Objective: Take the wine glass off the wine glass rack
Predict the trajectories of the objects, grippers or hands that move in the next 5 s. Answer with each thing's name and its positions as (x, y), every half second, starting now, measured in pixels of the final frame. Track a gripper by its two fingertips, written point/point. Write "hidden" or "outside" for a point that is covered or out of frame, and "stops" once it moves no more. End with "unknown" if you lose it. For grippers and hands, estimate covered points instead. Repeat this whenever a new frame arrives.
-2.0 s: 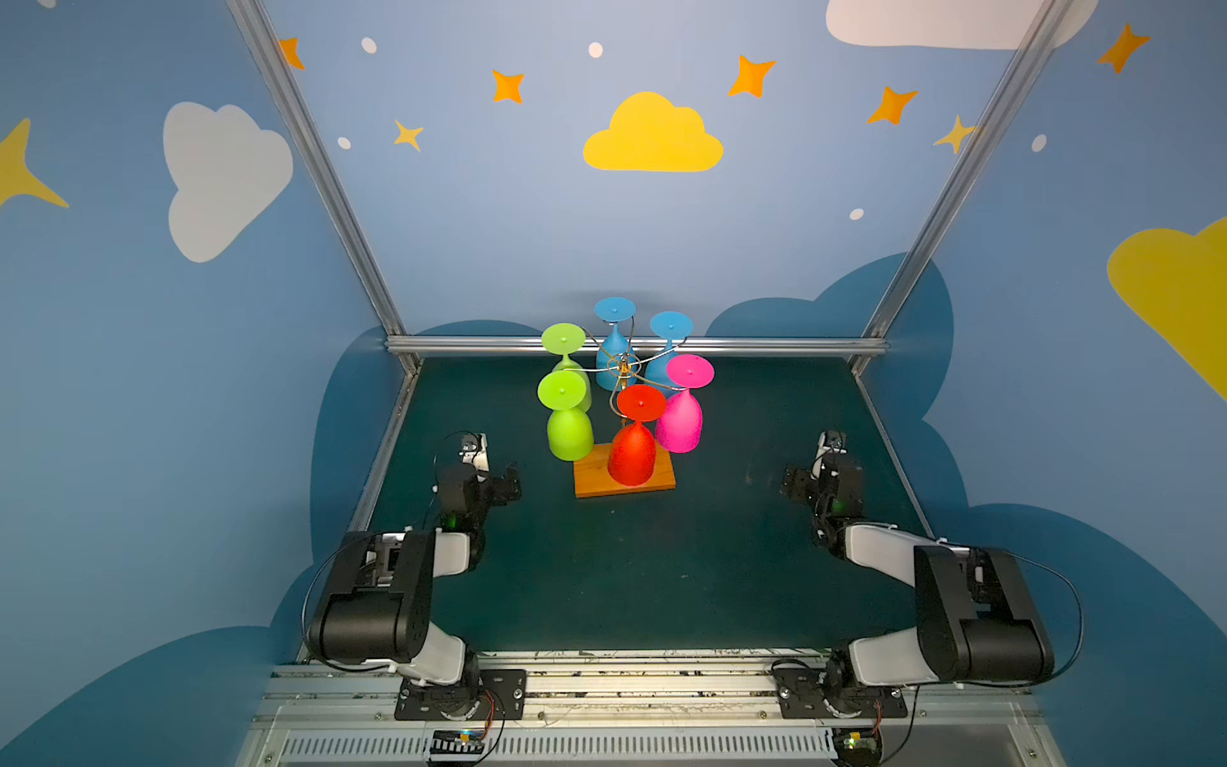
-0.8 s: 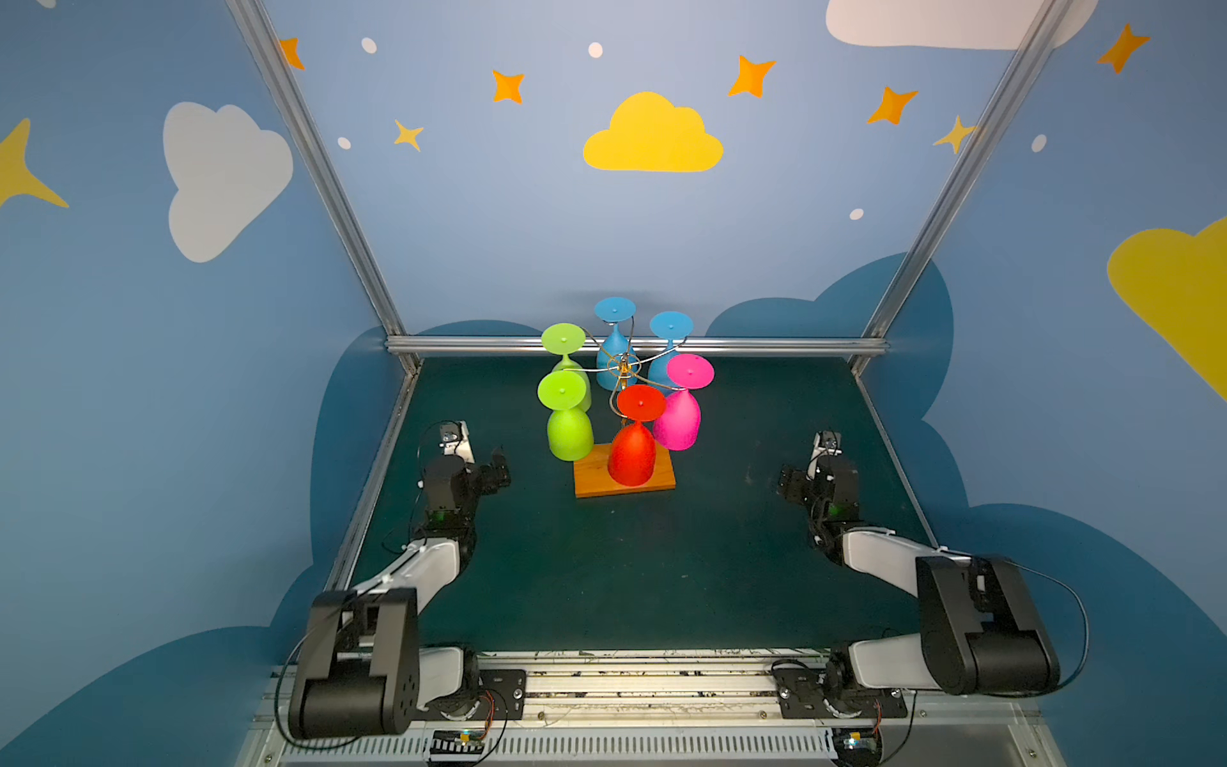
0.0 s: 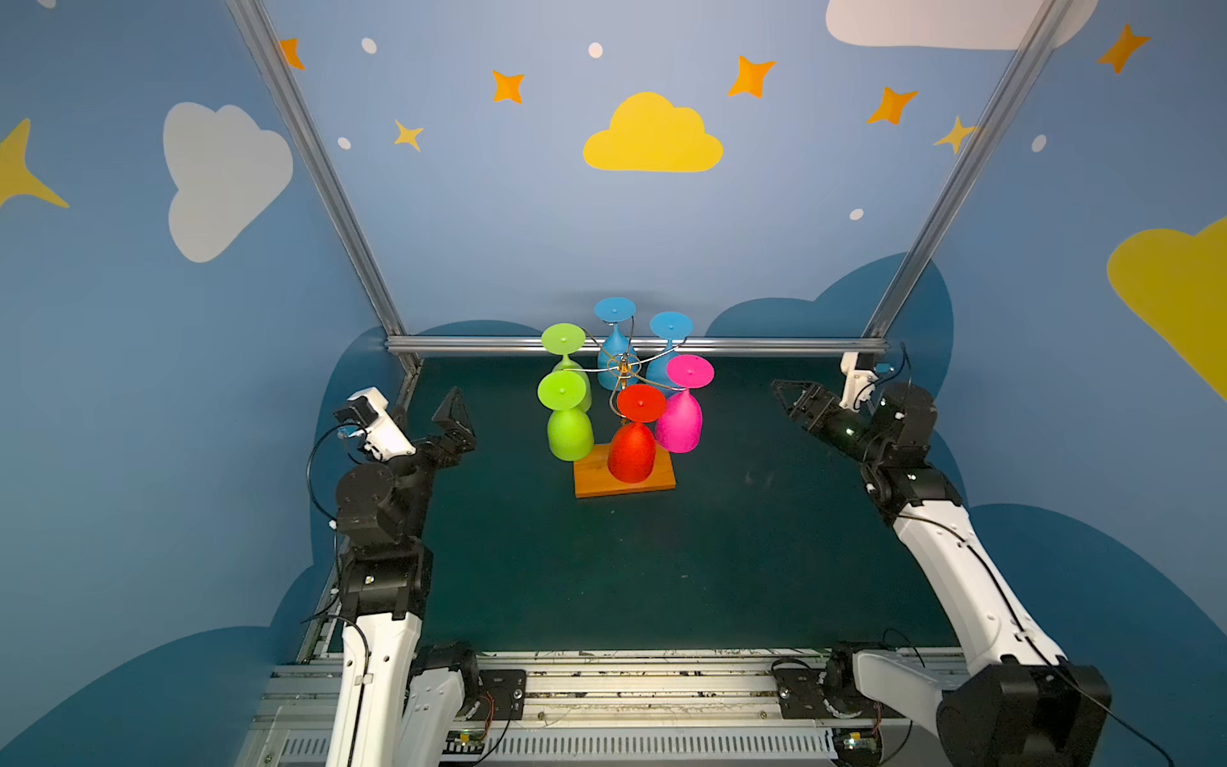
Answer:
pink wine glass: (683, 407) (681, 407) (682, 404) (684, 396) (686, 389) (682, 397) (672, 393) (663, 380) (684, 374) (729, 385) (733, 372)
left gripper: (389, 391)/(456, 387) (402, 406)/(462, 402) (410, 414)/(466, 411) (410, 415)/(465, 411) (410, 416)/(464, 412) (410, 417)/(463, 413) (410, 418)/(462, 414) (410, 418)/(462, 414) (410, 418)/(462, 414) (410, 418)/(466, 412) (541, 392)/(567, 407)
right gripper: (773, 385)/(796, 383) (727, 377)/(741, 374) (700, 371)/(707, 367) (702, 370)/(706, 365) (703, 368)/(706, 363) (695, 376)/(697, 370) (684, 374)/(686, 368) (675, 359)/(677, 355) (702, 351)/(704, 347) (748, 366)/(750, 360) (747, 371)/(748, 365)

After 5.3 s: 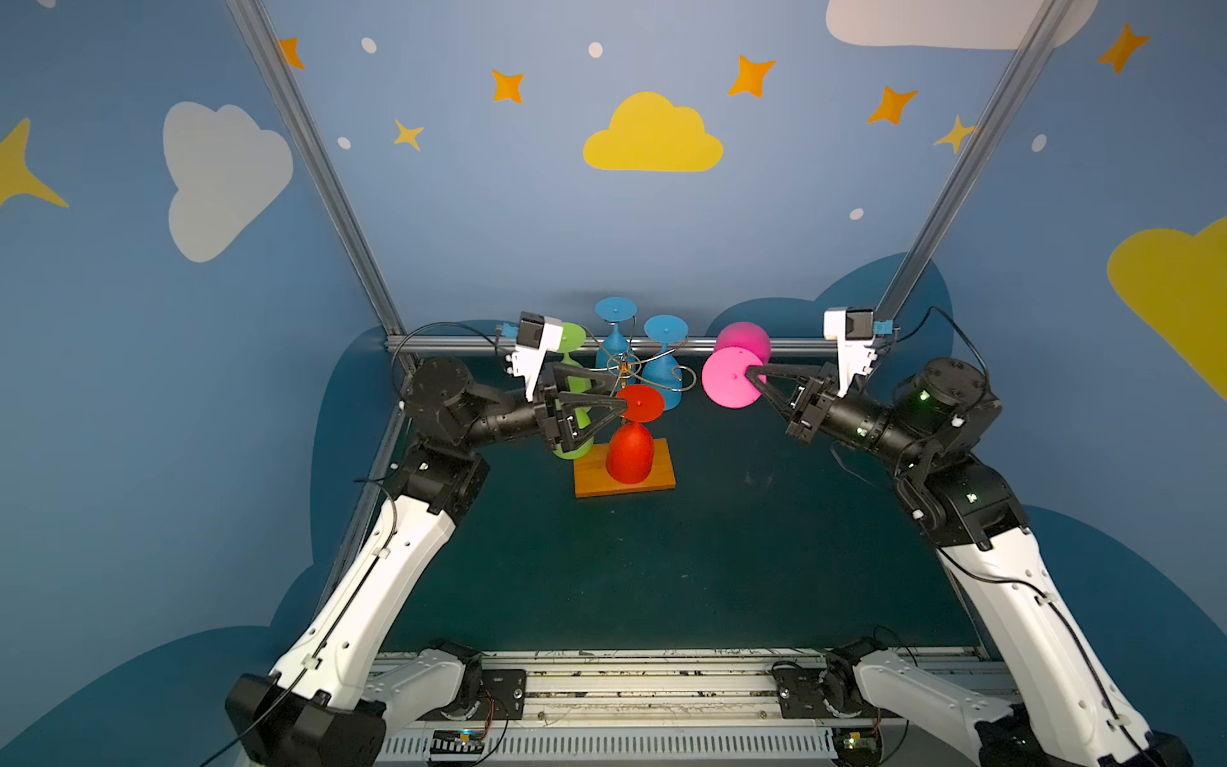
pink wine glass: (736, 364) (702, 366) (675, 368) (667, 360) (662, 352) (663, 347) (664, 343) (665, 339) (675, 337) (714, 340) (719, 365)
left gripper: (619, 376)/(627, 405) (648, 376)/(654, 395) (673, 378)/(675, 383) (665, 358)/(666, 363) (659, 340)/(659, 346) (657, 332)/(657, 338) (655, 324)/(655, 330) (653, 317)/(653, 323) (646, 319)/(650, 326) (623, 336)/(640, 356) (626, 354)/(653, 387)
right gripper: (746, 374)/(748, 368) (712, 377)/(713, 371) (683, 380)/(684, 372) (703, 388)/(725, 361) (715, 393)/(753, 351) (694, 386)/(732, 342) (673, 378)/(711, 333) (655, 371)/(693, 326) (659, 366)/(702, 336) (688, 371)/(740, 356) (700, 396)/(748, 379)

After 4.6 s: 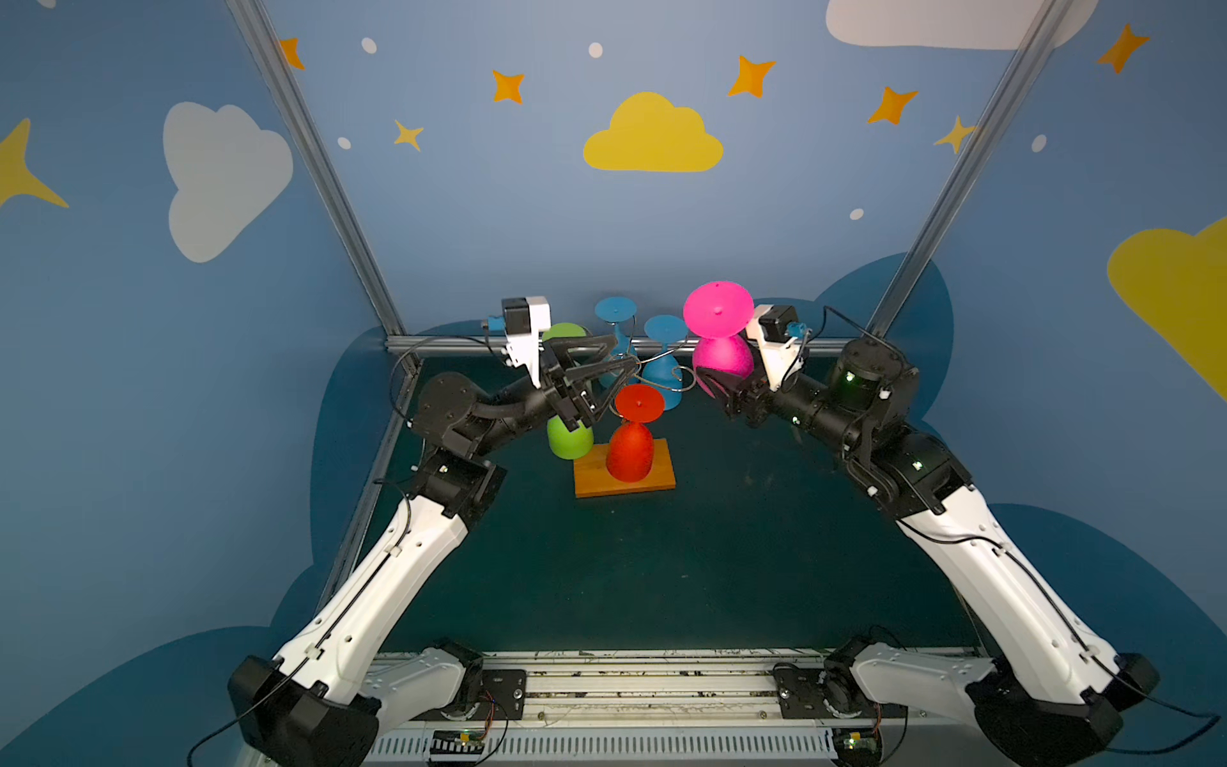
pink wine glass: (721, 341) (716, 367) (701, 388) (689, 402) (686, 405) (688, 402) (681, 389) (674, 382) (676, 378) (684, 370) (748, 359)
left gripper: (617, 339)/(638, 362) (627, 354)/(654, 388) (639, 361)/(662, 397) (648, 366)/(665, 397) (648, 368)/(658, 383) (641, 360)/(646, 367) (622, 349)/(627, 354) (613, 347)/(618, 353) (613, 347)/(619, 353) (604, 339)/(627, 354) (553, 329)/(601, 349)
right gripper: (694, 372)/(746, 359) (699, 399)/(746, 381) (690, 420)/(733, 397) (681, 433)/(723, 408) (678, 435)/(719, 410) (688, 425)/(729, 397) (724, 406)/(761, 381) (735, 394)/(758, 375) (722, 386)/(733, 373) (727, 379)/(734, 371) (793, 373)/(799, 367)

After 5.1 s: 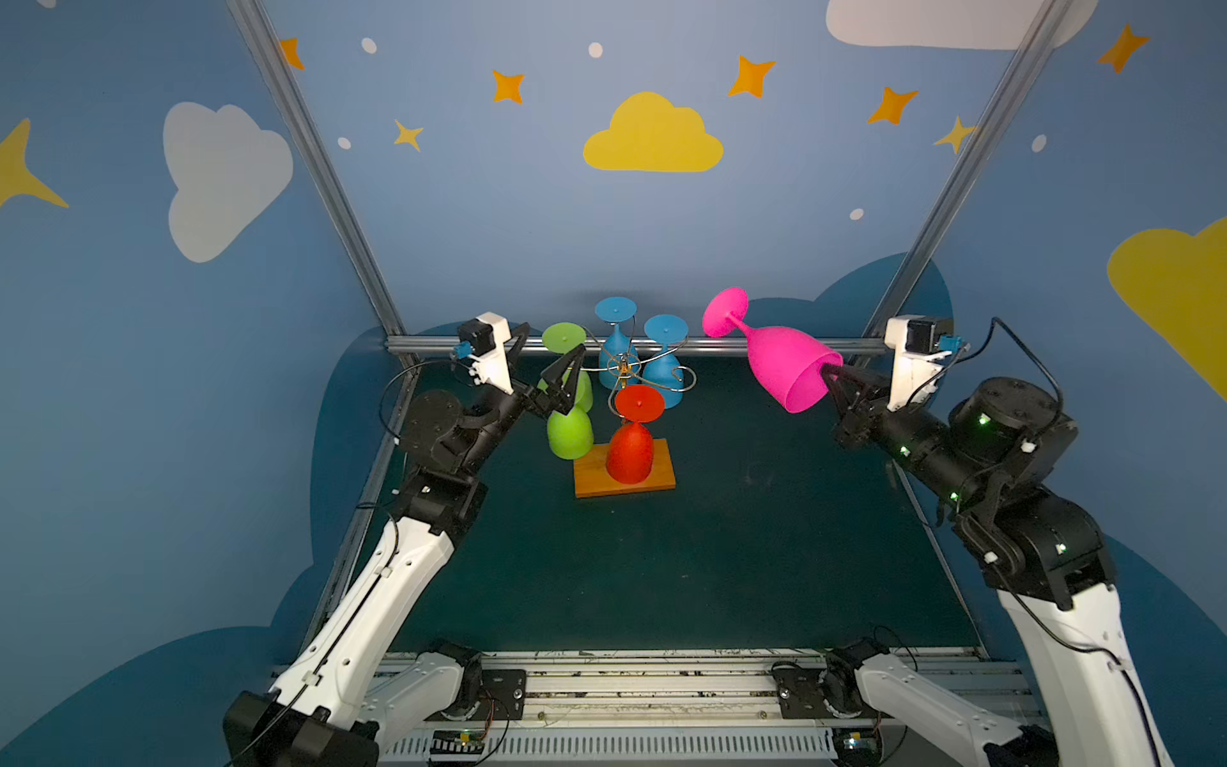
pink wine glass: (776, 355) (771, 401) (754, 397) (745, 393) (739, 393) stops
left gripper: (531, 326)/(585, 345) (462, 360)/(520, 366) (441, 387)/(498, 387) (437, 390)/(496, 389) stops
right gripper: (822, 372)/(828, 366) (805, 405)/(811, 397) (776, 387)/(780, 380) (763, 380)/(767, 372) (754, 377)/(758, 369) (751, 380)/(755, 373) (748, 380)/(754, 373) (740, 384)/(747, 378) (727, 392)/(736, 387) (711, 401)/(720, 397) (679, 412)/(687, 407)

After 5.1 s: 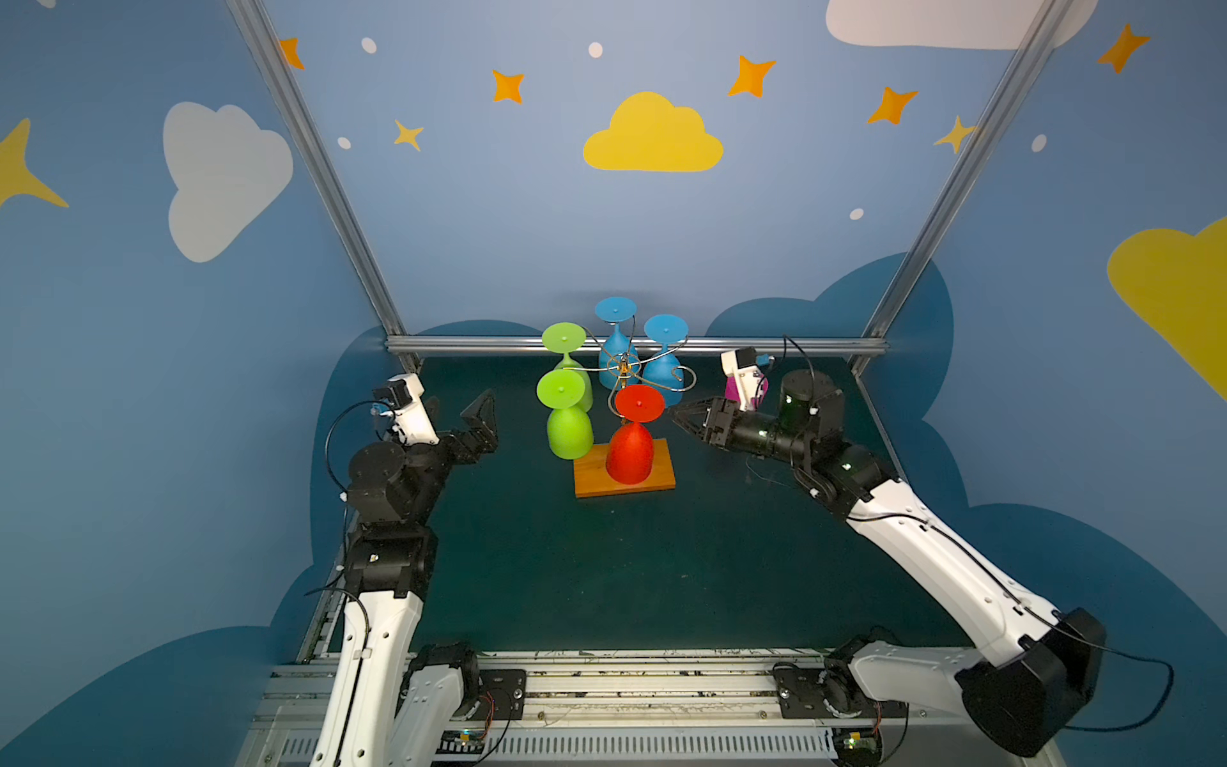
red wine glass: (635, 435) (632, 428) (637, 424) (638, 418) (634, 417) (630, 416) (624, 416) (618, 416) (614, 415) (618, 412) (624, 413)
right gripper: (673, 414)/(681, 408) (654, 411)/(655, 405) (648, 408)/(650, 403) (648, 403)/(650, 399) (647, 403)/(649, 398) (646, 403)/(648, 397) (641, 400)/(643, 395) (636, 397)/(637, 392) (632, 394)/(634, 389) (637, 391)/(638, 385) (642, 392)/(644, 386)

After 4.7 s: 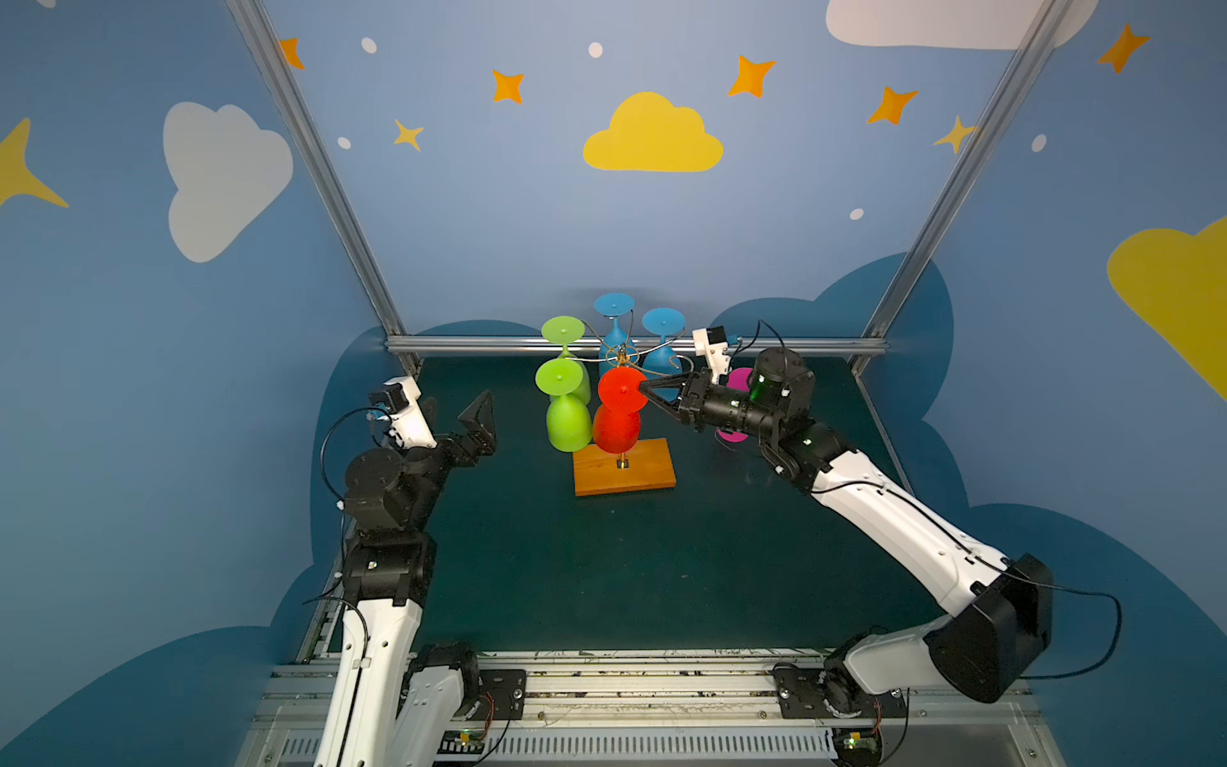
red wine glass: (619, 410) (628, 414) (637, 418) (646, 422) (648, 424) (638, 431) (633, 426) stops
right gripper: (638, 389)/(640, 383) (645, 394)/(647, 388) (652, 399)/(654, 393) (661, 405)/(663, 399) (661, 407)/(663, 401) (652, 412)/(654, 407) (644, 407)/(646, 401) (643, 403)/(645, 398) stops

